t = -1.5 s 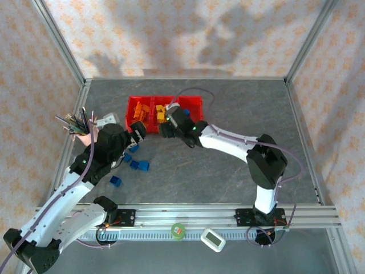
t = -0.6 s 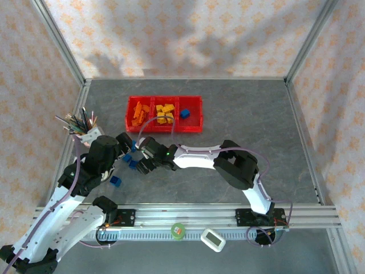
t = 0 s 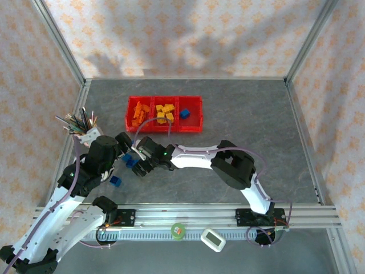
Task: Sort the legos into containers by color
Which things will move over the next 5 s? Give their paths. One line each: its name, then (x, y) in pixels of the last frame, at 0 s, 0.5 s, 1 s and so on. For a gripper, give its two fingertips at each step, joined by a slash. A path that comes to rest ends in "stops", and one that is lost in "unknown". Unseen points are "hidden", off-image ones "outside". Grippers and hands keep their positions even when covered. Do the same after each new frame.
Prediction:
blue lego brick: hidden hidden hidden (149, 152) hidden (190, 122) hidden (193, 122) stops
robot's left gripper: (104, 150)/(123, 137) (100, 152)/(119, 138) (100, 152)/(118, 138) (114, 143)/(133, 131) (126, 136)/(144, 127) (126, 135)/(144, 126) (113, 141)/(132, 130) (101, 148)/(120, 135) (99, 150)/(117, 136) (99, 150)/(118, 136) (107, 146)/(125, 133)
robot's right gripper: (136, 169)/(147, 157) (135, 169)/(145, 158) (140, 165)/(144, 161) (166, 133)/(171, 131) (185, 109)/(191, 109) (183, 110)/(193, 109) (156, 125)/(169, 123) (130, 143)/(145, 137) (127, 148)/(140, 140) (131, 146)/(137, 142) (148, 139)/(155, 135)

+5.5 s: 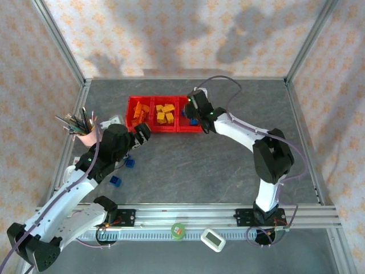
robot's left gripper: (127, 137)/(145, 127) (128, 135)/(146, 126) (128, 135)/(146, 126) (113, 142)/(131, 131) (101, 152)/(119, 138) (99, 153)/(117, 139) (99, 153)/(117, 139) (100, 153)/(117, 139) (113, 145)/(131, 133) (118, 143)/(136, 132) (116, 147)/(135, 136)
robot's right gripper: (189, 108)/(196, 109) (185, 105)/(194, 104) (181, 103)/(194, 102) (148, 136)/(163, 130) (132, 163)/(144, 151) (126, 165)/(135, 153) (130, 163)/(134, 157) (140, 160)/(144, 155) (175, 116)/(180, 114) (183, 109)/(191, 108) (180, 113)/(193, 111)

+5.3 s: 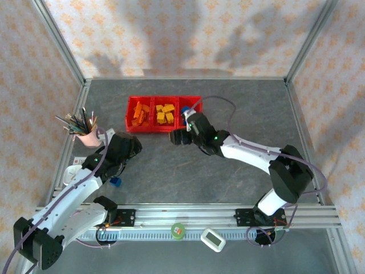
robot's left gripper: (115, 154)/(134, 142) (115, 161)/(130, 151) (120, 160)/(132, 153) (121, 159)/(127, 156) (128, 151)/(133, 148) (164, 126)/(169, 125) (187, 112)/(192, 112) (184, 112)/(193, 112) (176, 111)/(187, 111) (134, 117)/(151, 112) (111, 141)/(132, 131)
robot's right gripper: (173, 134)/(188, 130) (163, 153)/(179, 146) (163, 152)/(179, 145) (163, 153)/(179, 146) (167, 143)/(184, 137) (195, 131)/(213, 131) (206, 129)/(224, 132) (206, 129)/(224, 133) (198, 135)/(215, 135) (157, 163)/(171, 152) (125, 183)/(133, 166)

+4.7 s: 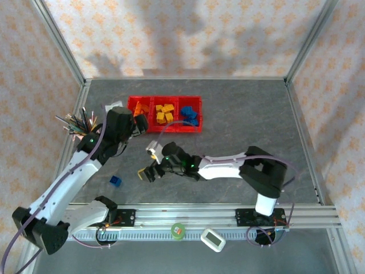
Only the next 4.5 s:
blue lego brick: (116, 181) (116, 181) (116, 181) (115, 178) (128, 160) (172, 119) (187, 107) (185, 115) (184, 122) (183, 122)
robot's left gripper: (122, 126)/(141, 120) (106, 146)/(126, 135) (101, 154)/(120, 140) (100, 154)/(119, 140) (100, 153)/(120, 139) (116, 140)/(135, 129) (129, 131)/(147, 122) (129, 131)/(147, 122) (101, 130)/(120, 118) (95, 140)/(115, 132)
robot's right gripper: (140, 171)/(152, 157) (119, 186)/(126, 168) (111, 188)/(116, 172) (115, 182)/(118, 176) (126, 165)/(129, 160) (168, 124)/(173, 121) (186, 106)/(191, 105) (185, 104)/(196, 103) (218, 94)/(239, 98) (258, 129)/(276, 138)

